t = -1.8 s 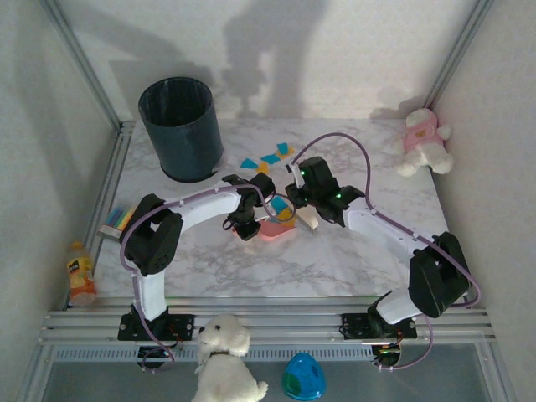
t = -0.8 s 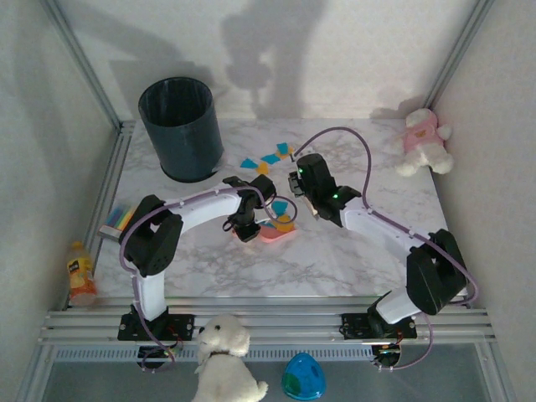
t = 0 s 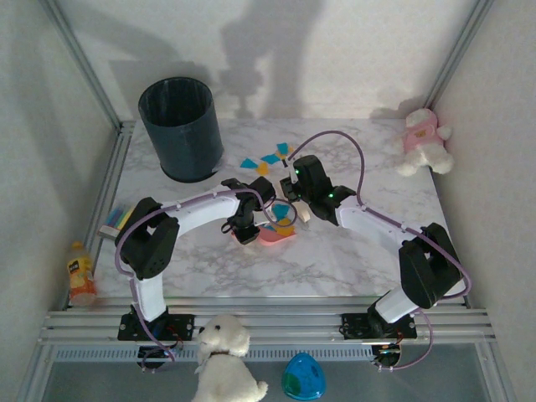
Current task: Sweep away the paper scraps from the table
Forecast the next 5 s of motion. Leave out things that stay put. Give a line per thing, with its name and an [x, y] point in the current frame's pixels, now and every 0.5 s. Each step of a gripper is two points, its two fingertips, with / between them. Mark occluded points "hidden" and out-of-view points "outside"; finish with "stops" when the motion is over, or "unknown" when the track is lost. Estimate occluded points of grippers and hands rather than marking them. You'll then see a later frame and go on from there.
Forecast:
pink dustpan: [268, 224] [268, 224] [268, 224] [268, 224] [268, 224] [268, 224] [268, 223] [268, 219] [267, 215] [264, 189] [260, 158]
cream hand brush: [296, 201] [299, 201] [302, 201] [302, 203] [297, 207] [291, 210] [290, 213] [301, 213] [313, 213] [319, 214] [323, 215]
blue paper scrap: [281, 211] [280, 212] [279, 212] [278, 213] [278, 213] [275, 214] [270, 216] [268, 214] [267, 211] [261, 183] [254, 149]
orange paper scrap: [284, 227] [284, 227] [283, 228] [283, 228] [283, 228] [281, 228] [277, 230] [276, 226] [274, 221] [271, 193] [268, 159]
blue paper scrap: [270, 226] [269, 227] [268, 228] [268, 229] [268, 229] [267, 229] [264, 229] [263, 225] [262, 221] [259, 194] [255, 161]
robot's left gripper: [243, 233]/[247, 238] [243, 233]/[247, 238] [243, 233]/[247, 238] [243, 233]/[247, 238] [243, 233]/[247, 238] [243, 233]/[247, 238] [243, 233]/[247, 238] [243, 232]/[246, 238] [244, 228]/[247, 233] [244, 209]/[249, 214] [243, 181]/[249, 185]
robot's right gripper: [285, 182]/[292, 179] [285, 185]/[291, 183] [296, 179]/[302, 178] [297, 180]/[304, 179] [290, 184]/[296, 183] [285, 186]/[291, 185] [282, 187]/[289, 186] [291, 184]/[297, 183] [311, 185]/[318, 185] [322, 187]/[329, 187] [323, 189]/[330, 189]

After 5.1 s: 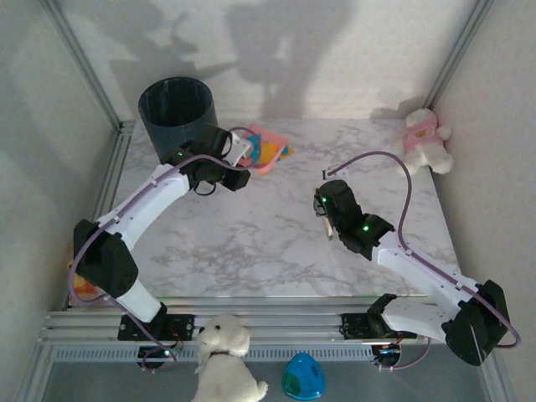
pink dustpan: [260, 152] [240, 126] [220, 100] [209, 89] [205, 84] [199, 83] [192, 82] [187, 82] [183, 85] [181, 78] [196, 83]
blue paper scrap: [253, 142] [234, 118] [216, 93] [207, 85] hidden hidden hidden hidden hidden hidden hidden
orange paper scrap: [267, 152] [245, 128] [223, 103] [210, 90] hidden hidden hidden hidden hidden hidden hidden
blue paper scrap: [255, 155] [234, 131] [214, 107] [205, 95] hidden hidden hidden hidden hidden hidden hidden
robot's left gripper: [241, 174]/[246, 177] [231, 150]/[237, 151] [217, 131]/[222, 131] [212, 120]/[216, 118] [209, 115]/[212, 112] [205, 109]/[206, 104] [204, 107]/[204, 102] [202, 105]/[200, 99] [199, 105]/[196, 99] [197, 102]/[195, 96] [203, 111]/[206, 107]

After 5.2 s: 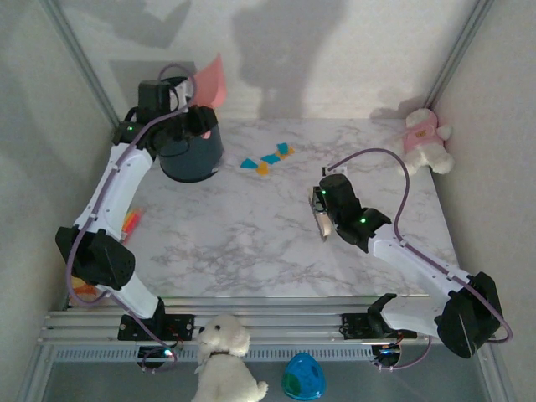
pink dustpan: [207, 89] [226, 120] [239, 143] [230, 133] stops
cream hand brush: [319, 214] [316, 207] [309, 197] [283, 172] [266, 159] [259, 154] [271, 158] [291, 165] [298, 168] [302, 158] [302, 164]
blue paper scrap: [249, 163] [249, 163] [249, 163] [249, 163] [249, 163] [250, 163] [258, 165] [278, 173] [288, 183] [291, 188] [292, 189]
orange paper scrap: [262, 168] [262, 168] [262, 168] [262, 168] [262, 168] [262, 168] hidden hidden [301, 196] stops
blue paper scrap: [271, 158] [271, 158] [271, 158] [271, 158] [271, 158] [271, 158] [271, 158] hidden hidden [301, 175] hidden
blue paper scrap: [282, 148] [282, 148] [282, 148] [282, 148] [282, 148] [282, 148] [283, 148] [287, 148] hidden hidden [292, 166]
robot's left gripper: [211, 121]/[217, 119] [221, 153]/[228, 154] [224, 167]/[231, 169] [220, 161]/[227, 163] stops
robot's right gripper: [320, 189]/[327, 189] [325, 189]/[332, 190] [319, 177]/[325, 178] [298, 150]/[303, 153] [280, 135]/[283, 138] [275, 132]/[278, 135] [290, 138]/[294, 141] [314, 154]/[319, 158] [322, 157]/[326, 161] [324, 130]/[328, 134] [324, 140]/[328, 144]

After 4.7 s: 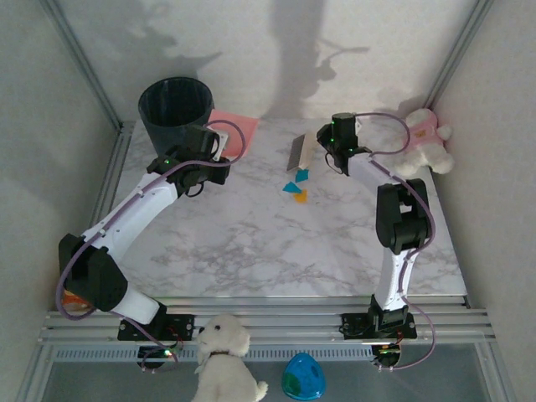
pink dustpan: [229, 137] [229, 137] [232, 142] [238, 148] [245, 167] [252, 188] [260, 209] [267, 226] [270, 230] stops
cream hand brush: [303, 152] [301, 172] [304, 184] [305, 187] [312, 185] [322, 183] [330, 182] [332, 182] [329, 179] [323, 180] [314, 187]
blue paper scrap: [291, 188] [292, 189] [297, 206] [299, 209] stops
orange paper scrap: [301, 196] [301, 196] [309, 201] [310, 202] stops
blue paper scrap: [301, 175] hidden hidden hidden hidden hidden [305, 194] [305, 194] [305, 194] [305, 194] [300, 198]
blue paper scrap: hidden [292, 166] [294, 183] [296, 189] [296, 189] [296, 189] [296, 189] [296, 189] [296, 189] [296, 189] [292, 193]
robot's left gripper: [218, 164]/[225, 166] [218, 164]/[225, 166] [219, 167]/[226, 169] [223, 173]/[230, 175] [230, 183]/[236, 186] [236, 197]/[242, 201] [237, 225]/[242, 229] [244, 239]/[249, 244] stops
robot's right gripper: [324, 132]/[328, 136] [327, 153]/[331, 157] [328, 167]/[332, 172] [325, 164]/[329, 168] [325, 160]/[330, 162] [329, 160]/[335, 161] [331, 154]/[338, 154] [328, 154]/[335, 153] [324, 153]/[330, 152] [316, 156]/[322, 154] [304, 165]/[311, 163]

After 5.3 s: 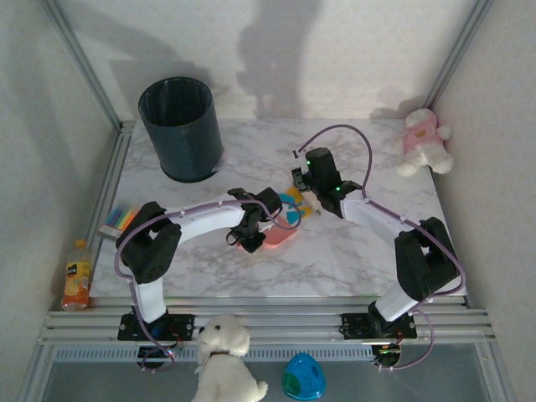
pink dustpan: [272, 229] [272, 229] [272, 229] [272, 229] [272, 229] [272, 229] [272, 229] [272, 229] [272, 229] [272, 225] [273, 217]
cream hand brush: [307, 194] [301, 200] [301, 201] [305, 202] [300, 206] [292, 209] [295, 208] [299, 205] [293, 211] [298, 211] [311, 208]
blue paper scrap: [294, 216] [288, 220] [286, 221] [286, 221] [282, 225] [276, 231] [275, 232] [275, 232] [275, 233] [275, 229] [277, 220]
orange paper scrap: [305, 210] [297, 217] [294, 220] [294, 220] [291, 223] [286, 227] [285, 228] [285, 228] [284, 229] [285, 225] [286, 218]
blue paper scrap: [294, 203] [289, 208] [286, 210] [286, 210] [283, 215] [278, 222] [277, 224] [277, 224] [277, 226] [278, 221] [279, 213]
blue paper scrap: [286, 199] [281, 206] [279, 209] [279, 209] hidden hidden hidden hidden hidden hidden hidden
orange paper scrap: [294, 195] [288, 205] [286, 209] [286, 209] [284, 214] [281, 221] [281, 222] [281, 222] hidden hidden hidden
robot's right gripper: [297, 171]/[303, 169] [290, 180]/[296, 177] [289, 180]/[295, 177] [299, 176]/[306, 174] [287, 183]/[293, 181] [280, 186]/[286, 183] [288, 182]/[295, 180] [291, 183]/[297, 181] [281, 190]/[287, 187] [280, 190]/[286, 187] [300, 183]/[306, 182]

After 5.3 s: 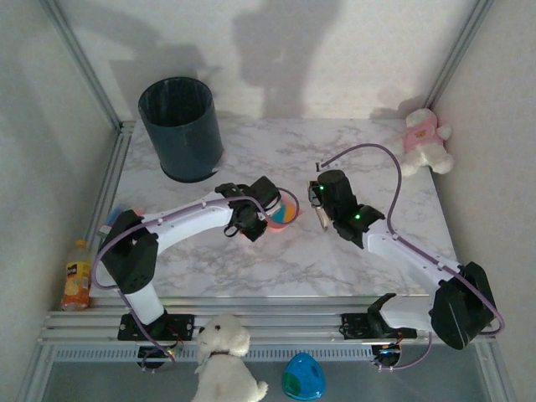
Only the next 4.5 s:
pink dustpan: [273, 213] [264, 175] [254, 137] [238, 107] [220, 86] [205, 78] [201, 76] [197, 76] [196, 78] [191, 77]
blue paper scrap: [277, 215] [267, 183] [256, 150] [241, 119] [225, 96] [212, 85] hidden hidden hidden hidden
orange paper scrap: [287, 214] [276, 181] [264, 148] [250, 115] [233, 88] [217, 76] hidden hidden hidden hidden
blue paper scrap: [280, 209] [268, 175] [257, 142] [241, 111] [223, 87] [208, 77] hidden hidden hidden hidden
blue paper scrap: hidden hidden hidden hidden [217, 86] [202, 85] hidden hidden [190, 89] hidden
orange paper scrap: hidden hidden hidden hidden hidden [205, 78] hidden hidden [191, 83] hidden
robot's left gripper: [251, 225]/[256, 230] [247, 198]/[253, 203] [237, 163]/[244, 166] [225, 133]/[233, 135] [215, 117]/[222, 118] [203, 108]/[209, 107] [204, 109]/[208, 106] [204, 105]/[206, 101] [206, 106]/[207, 101] [206, 102]/[204, 97]

